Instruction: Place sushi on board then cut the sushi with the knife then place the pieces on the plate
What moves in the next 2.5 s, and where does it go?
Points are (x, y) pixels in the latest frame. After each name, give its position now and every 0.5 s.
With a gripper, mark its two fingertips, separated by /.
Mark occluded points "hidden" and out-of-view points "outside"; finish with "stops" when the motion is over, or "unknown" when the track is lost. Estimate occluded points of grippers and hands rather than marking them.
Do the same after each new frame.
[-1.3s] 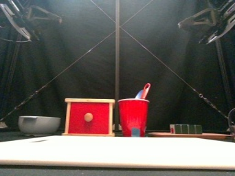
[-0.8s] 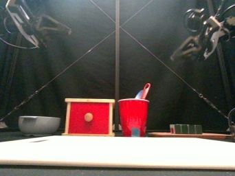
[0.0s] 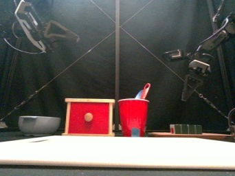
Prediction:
green toy sushi roll: (186, 129) (186, 129) (185, 129) (185, 129) (185, 116) (185, 100)
left gripper: (79, 39)/(77, 41) (79, 40)/(77, 42) (79, 42)/(78, 44) (80, 43)/(78, 45) (79, 44)/(77, 46) (78, 46)/(76, 48)
right gripper: (185, 100)/(183, 100) (186, 111)/(184, 110) (188, 122)/(185, 120) (189, 132)/(187, 130) (186, 117)/(185, 115) (182, 101)/(186, 100)

